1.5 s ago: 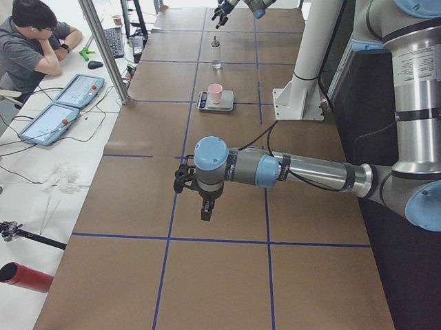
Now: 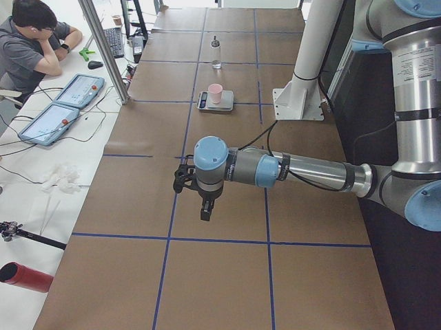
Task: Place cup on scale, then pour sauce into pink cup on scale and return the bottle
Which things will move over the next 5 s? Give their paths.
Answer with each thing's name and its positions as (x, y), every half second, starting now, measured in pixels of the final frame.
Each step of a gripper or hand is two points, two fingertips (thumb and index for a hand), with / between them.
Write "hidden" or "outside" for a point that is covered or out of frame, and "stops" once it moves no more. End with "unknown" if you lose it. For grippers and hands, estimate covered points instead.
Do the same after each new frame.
hand on the left: (38, 32)/(41, 27) (38, 32)/(41, 27) (38, 32)/(41, 27) (37, 32)/(41, 27) (37, 32)/(41, 27) (37, 32)/(41, 27) (37, 32)/(41, 27) (39, 28)/(45, 23) (31, 25)/(33, 20) (21, 23)/(19, 17) (21, 23)/(19, 16)
robot's left gripper: (208, 216)/(213, 192) (208, 218)/(214, 194) (208, 219)/(214, 196) (209, 225)/(214, 201) (212, 236)/(216, 212) (211, 237)/(218, 213) (209, 234)/(217, 210) stops
robot's right gripper: (217, 4)/outside (229, 8)/(228, 2) stops

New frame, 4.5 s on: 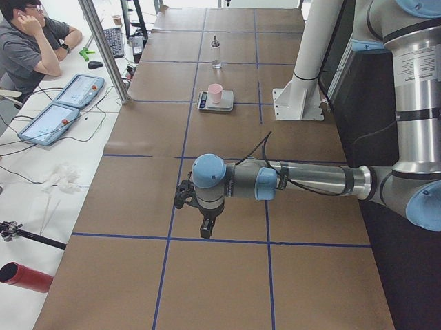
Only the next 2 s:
hand on the left: (21, 23)/(19, 16) (21, 23)/(19, 16) (21, 23)/(19, 16) (47, 25)/(50, 23) (65, 27)/(71, 27)

